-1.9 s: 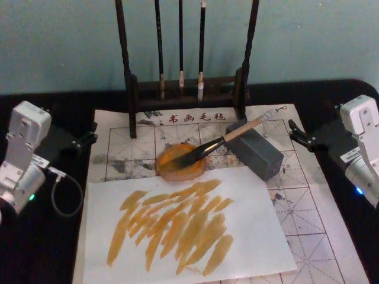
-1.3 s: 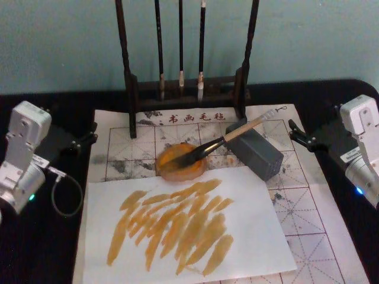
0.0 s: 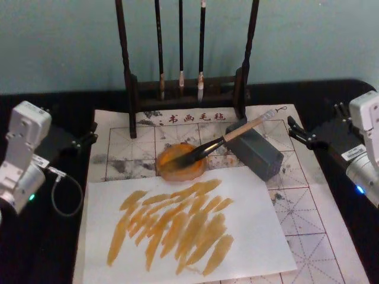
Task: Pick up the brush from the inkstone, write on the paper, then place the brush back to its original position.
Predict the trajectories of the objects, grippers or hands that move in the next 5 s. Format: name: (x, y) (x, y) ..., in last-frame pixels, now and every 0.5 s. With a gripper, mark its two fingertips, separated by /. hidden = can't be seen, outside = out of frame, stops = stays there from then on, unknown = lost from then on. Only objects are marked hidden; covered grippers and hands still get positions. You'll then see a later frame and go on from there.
robot's right gripper: (291, 117)/(325, 100) (284, 120)/(315, 111) (274, 120)/(298, 122) (269, 111)/(285, 124) (267, 110)/(280, 124) (267, 110)/(281, 124) (267, 110)/(278, 126) (264, 106)/(274, 123) (260, 105)/(270, 123) (259, 103)/(268, 122) (258, 103)/(266, 121)

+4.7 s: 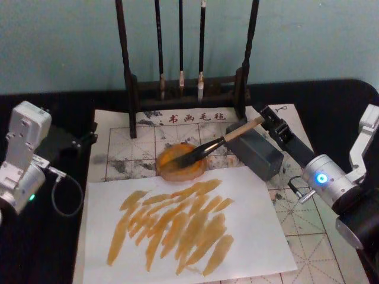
large calligraphy brush with wooden handle: (216, 143) (216, 143) (216, 143) (216, 143) (216, 143) (216, 143) (216, 143) (216, 143) (216, 143) (216, 141) (219, 134)
robot's right gripper: (258, 103)/(267, 121) (258, 103)/(266, 121) (258, 103)/(266, 121) (257, 102)/(266, 121) (257, 100)/(266, 119) (257, 100)/(266, 119) (257, 101)/(265, 117) (259, 106)/(263, 113) (261, 108)/(263, 112) (261, 108)/(263, 112) (266, 101)/(267, 105)

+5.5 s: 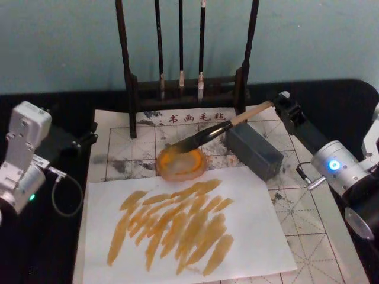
large calligraphy brush with wooden handle: (223, 127) (224, 130) (220, 140) (212, 154) (207, 175) (203, 198) (199, 205) (193, 208) (191, 211) (196, 207) (202, 201)
robot's right gripper: (272, 92)/(273, 96) (274, 92)/(275, 95) (269, 93)/(270, 96) (256, 103)/(256, 106) (243, 119)/(244, 121) (231, 138)/(233, 139) (225, 142)/(227, 142) (217, 146)/(219, 145) (213, 151)/(215, 150) (218, 147)/(220, 146) (227, 142)/(229, 141)

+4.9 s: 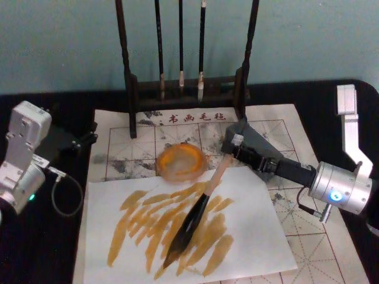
large calligraphy brush with wooden handle: (201, 202) (208, 195) (215, 179) (217, 165) (220, 150) (220, 140) (220, 135) (218, 137) (217, 140) stops
robot's right gripper: (225, 143)/(227, 142) (234, 138)/(236, 137) (245, 123)/(247, 124) (249, 117)/(251, 117) (257, 102)/(260, 104) (262, 97)/(265, 99) (262, 93)/(264, 96) (260, 98)/(263, 101) (260, 103)/(263, 106) (263, 108)/(266, 111) (263, 108)/(266, 112)

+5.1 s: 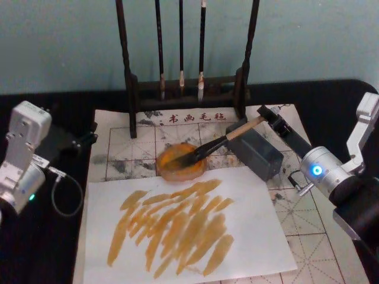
robot's right gripper: (263, 108)/(266, 112) (263, 108)/(266, 112) (260, 104)/(268, 114) (257, 101)/(272, 118) (264, 98)/(279, 115) (287, 108)/(312, 115) (295, 136)/(327, 133) stops

